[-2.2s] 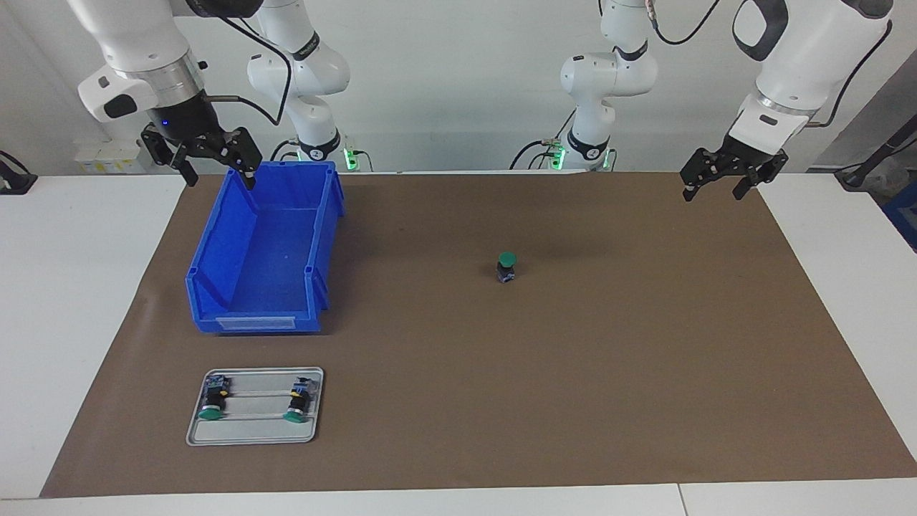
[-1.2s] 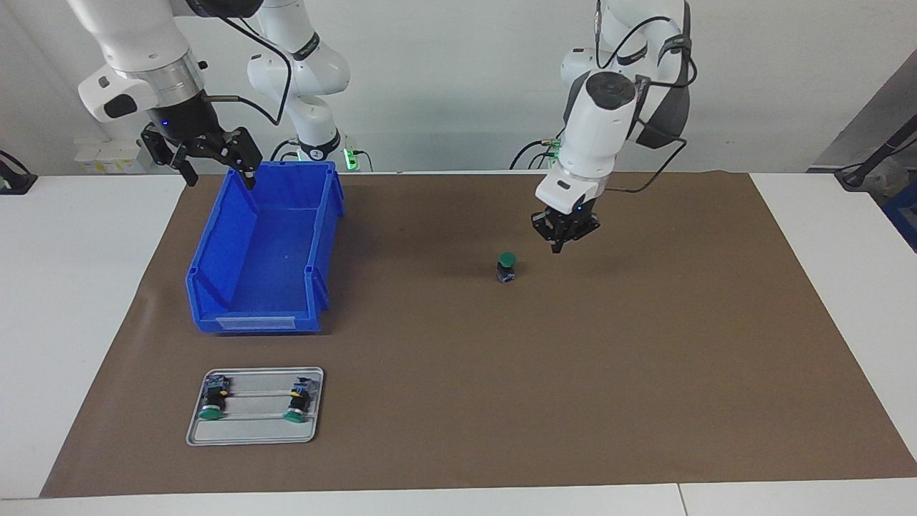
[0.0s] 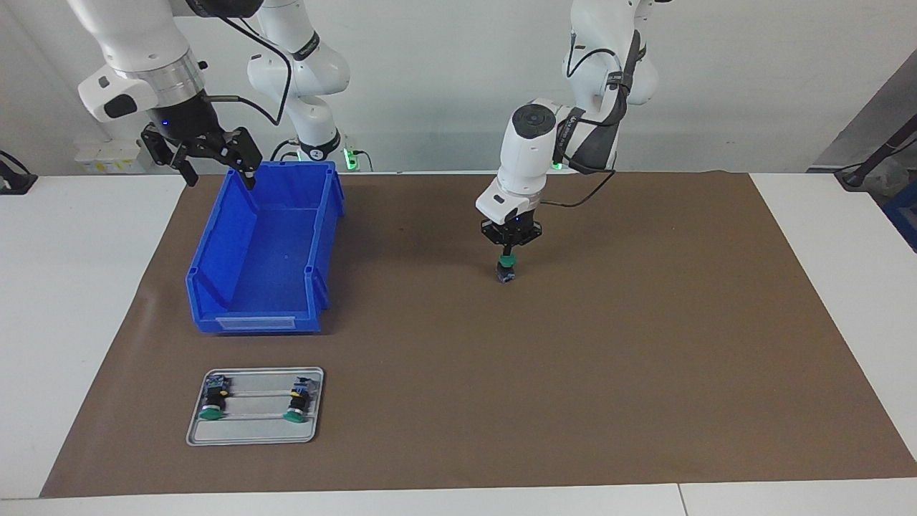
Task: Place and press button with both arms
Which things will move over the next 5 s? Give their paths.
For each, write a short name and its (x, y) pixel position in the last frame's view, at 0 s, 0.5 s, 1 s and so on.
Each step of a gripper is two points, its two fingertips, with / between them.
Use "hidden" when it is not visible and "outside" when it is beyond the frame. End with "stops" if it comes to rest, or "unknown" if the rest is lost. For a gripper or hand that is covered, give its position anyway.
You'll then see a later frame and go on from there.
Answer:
robot's left gripper: (505, 253)/(505, 253) (505, 257)/(505, 257) (505, 258)/(506, 258) (506, 260)/(506, 260) (505, 263)/(505, 263) (508, 263)/(508, 263) (559, 264)/(559, 264) (678, 258)/(678, 258) (693, 231)/(727, 230) (681, 211)/(729, 210) (682, 206)/(729, 205)
robot's right gripper: (196, 182)/(249, 185) (196, 182)/(250, 185) (198, 182)/(251, 185) (197, 181)/(251, 184) (197, 181)/(251, 184) (198, 180)/(252, 184) (234, 182)/(288, 185) (320, 209)/(369, 208) (405, 223)/(449, 222) (459, 237)/(499, 237) (490, 256)/(524, 255)

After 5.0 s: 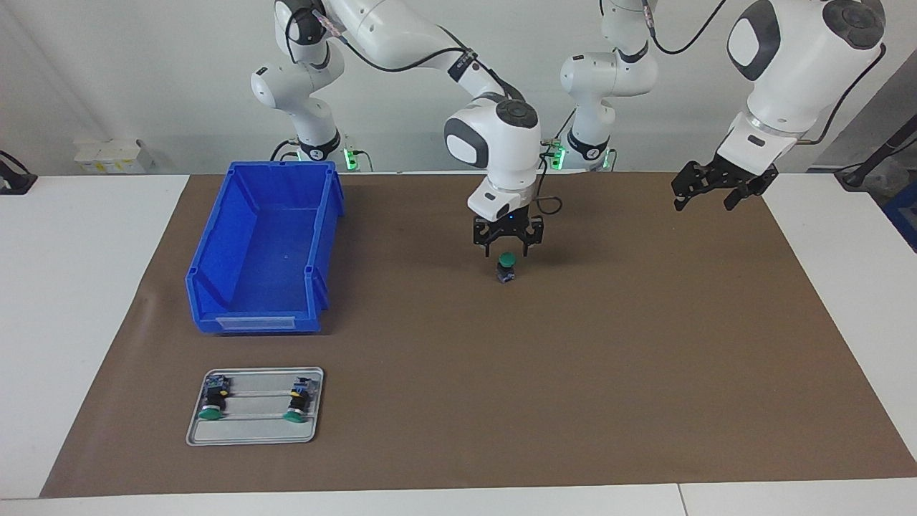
green-capped push button: (506, 268) (506, 268) (506, 268) (503, 267) (449, 261) (344, 249) (273, 258) (257, 281) (261, 295) stops
robot's right gripper: (487, 254)/(522, 254) (496, 259)/(528, 259) (496, 260)/(520, 260) (496, 260)/(513, 260) (444, 250)/(463, 253) (331, 236)/(349, 242) (267, 245)/(284, 252) (243, 267)/(258, 273) (254, 288)/(270, 295) (252, 289)/(268, 294) (244, 284)/(275, 294)

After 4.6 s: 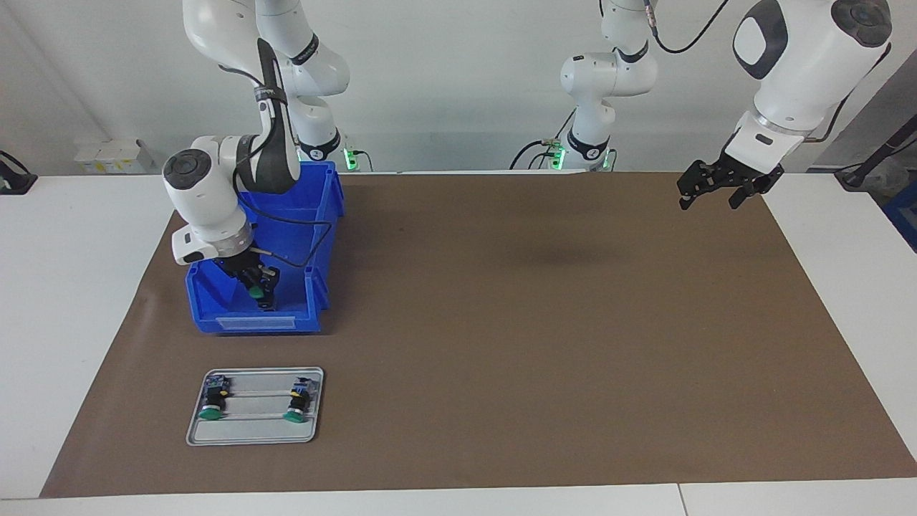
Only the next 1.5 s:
robot's right gripper: (253, 289)/(268, 294) (241, 283)/(275, 294) (228, 254)/(268, 263) (197, 200)/(244, 207)

